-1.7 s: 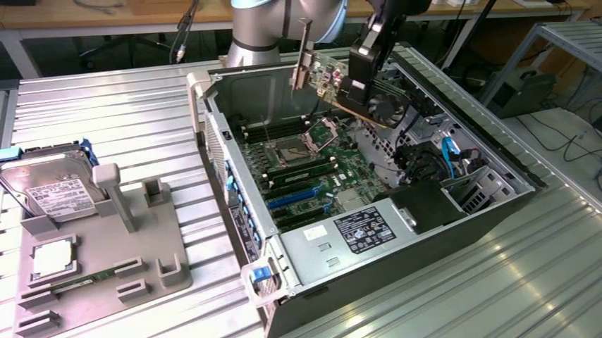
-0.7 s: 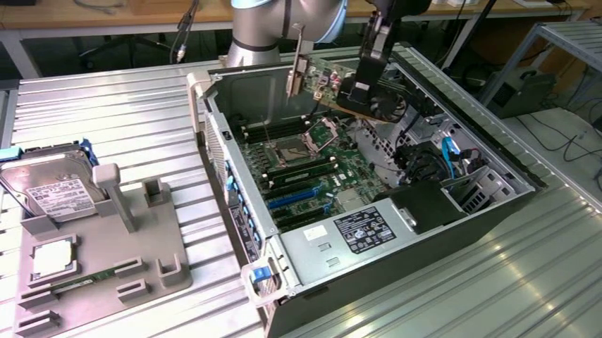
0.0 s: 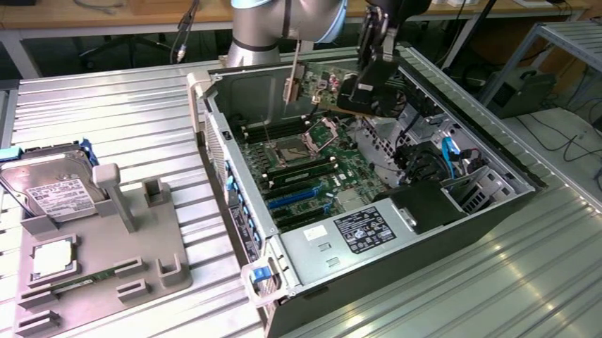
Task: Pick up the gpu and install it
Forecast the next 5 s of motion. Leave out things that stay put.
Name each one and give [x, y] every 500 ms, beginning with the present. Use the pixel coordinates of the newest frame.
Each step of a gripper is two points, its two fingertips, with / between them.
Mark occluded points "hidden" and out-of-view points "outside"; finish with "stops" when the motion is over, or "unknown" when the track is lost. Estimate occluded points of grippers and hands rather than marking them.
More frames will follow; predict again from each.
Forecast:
graphics card: [344, 88] [343, 89] [342, 91] [341, 93] [341, 95] [340, 98] [339, 101] [339, 104] [338, 106] stops
gripper: [358, 90]/[359, 99] [357, 90]/[359, 99] [356, 90]/[359, 99] [355, 90]/[360, 99] [354, 90]/[360, 99] [354, 91]/[361, 99] [354, 92]/[360, 100] [351, 99]/[358, 108] [350, 103]/[356, 111] stops

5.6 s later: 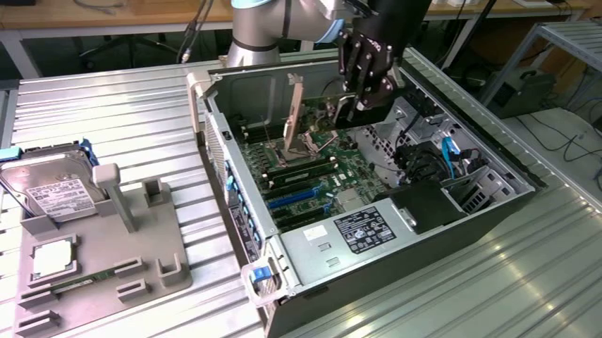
graphics card: [336, 113] [335, 114] [335, 116] [335, 117] [334, 119] [333, 121] [332, 123] [331, 126] [331, 129] stops
gripper: [348, 108]/[354, 117] [348, 110]/[354, 118] [347, 110]/[353, 119] [347, 112]/[353, 120] [346, 114]/[352, 122] [345, 116]/[351, 125] [345, 118]/[350, 126] [344, 119]/[350, 127] [343, 121]/[349, 130] stops

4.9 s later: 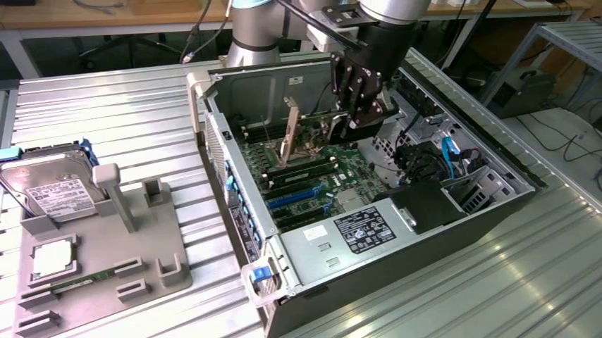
graphics card: [329, 132] [328, 135] [326, 138] [324, 140] [318, 145] [313, 149] [309, 154] [306, 157] [305, 160] [304, 163] [303, 165]
gripper: [341, 125]/[347, 134] [341, 127]/[346, 136] [340, 130]/[345, 138] [337, 131]/[342, 139] [334, 133]/[340, 141] [325, 140]/[330, 148] [320, 144]/[325, 152] [318, 148]/[323, 157] [316, 152]/[321, 160] [314, 154]/[319, 162] [312, 157]/[317, 166]

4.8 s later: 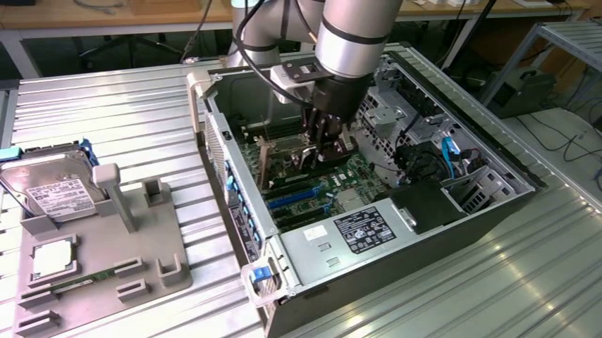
graphics card: [303, 164] [302, 166] [302, 169] [301, 170] [301, 171] [300, 173] [299, 175] [298, 177] [297, 179] stops
gripper: [313, 157]/[318, 165] [312, 158]/[317, 166] [312, 160]/[316, 168] [311, 163]/[316, 171] [309, 164]/[314, 172] [308, 166]/[313, 174] [307, 167]/[312, 175] [307, 169]/[311, 177] [304, 172]/[309, 180] stops

